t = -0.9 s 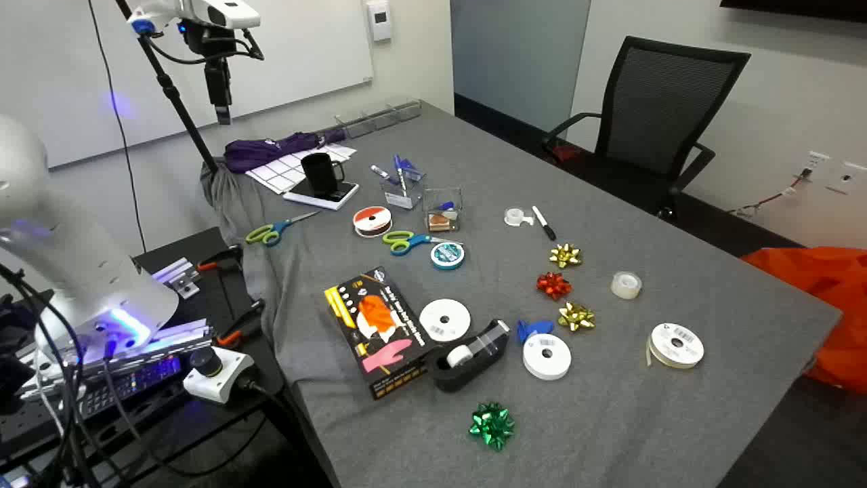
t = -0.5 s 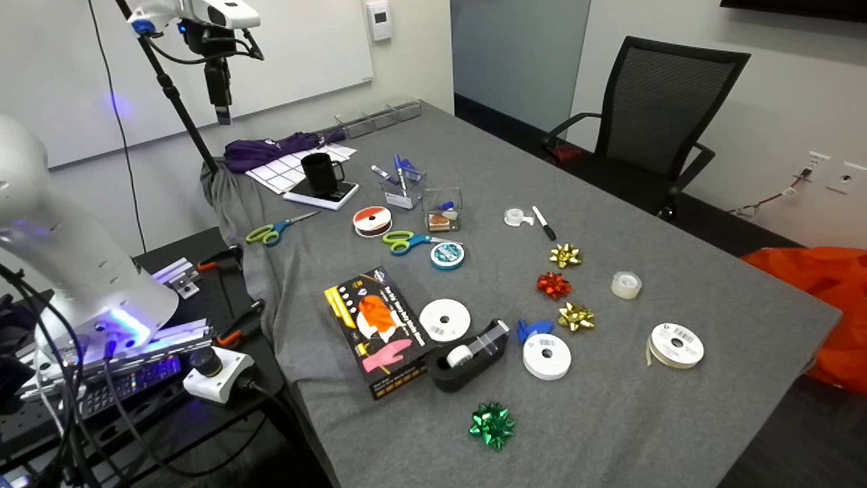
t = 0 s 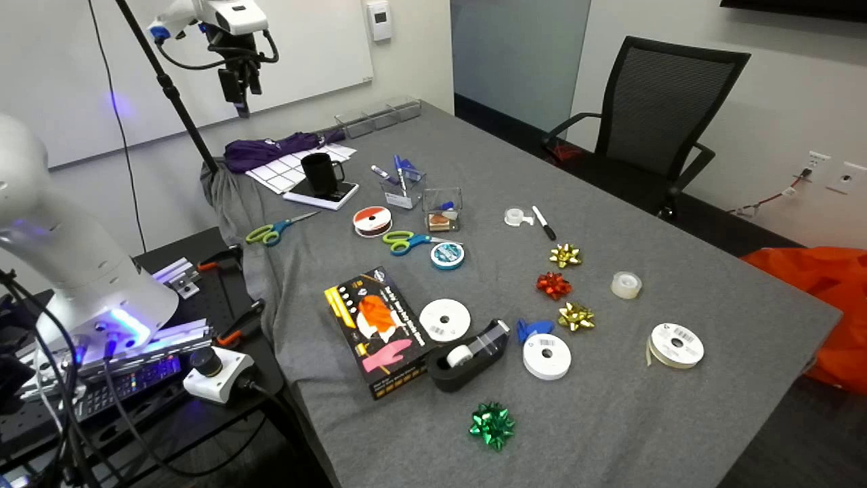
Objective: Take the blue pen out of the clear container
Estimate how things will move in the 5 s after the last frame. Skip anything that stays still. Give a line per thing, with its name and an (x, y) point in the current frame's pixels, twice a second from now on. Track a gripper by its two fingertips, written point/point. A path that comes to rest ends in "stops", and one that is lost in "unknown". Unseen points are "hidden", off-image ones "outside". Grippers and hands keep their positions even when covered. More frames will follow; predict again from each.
robot gripper: (244, 115)/(257, 95) (298, 125)/(321, 102) (322, 130)/(350, 108) (339, 135)/(370, 115) (355, 140)/(389, 123) (374, 148)/(405, 136) (375, 148)/(406, 137) (382, 158)/(410, 149) (388, 169)/(413, 160) (394, 178)/(415, 170) (399, 180)/(412, 176)

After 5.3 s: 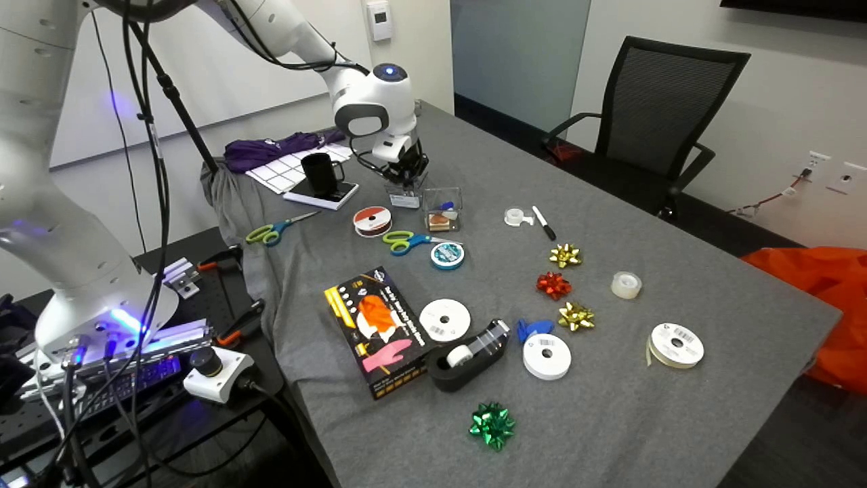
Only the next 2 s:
blue pen: (404, 178) (399, 162) (366, 145) (356, 187) (345, 229)
robot gripper: (402, 182)/(409, 179) (396, 163)/(403, 160) (363, 145)/(370, 142) (352, 184)/(362, 180) (342, 223)/(354, 217)

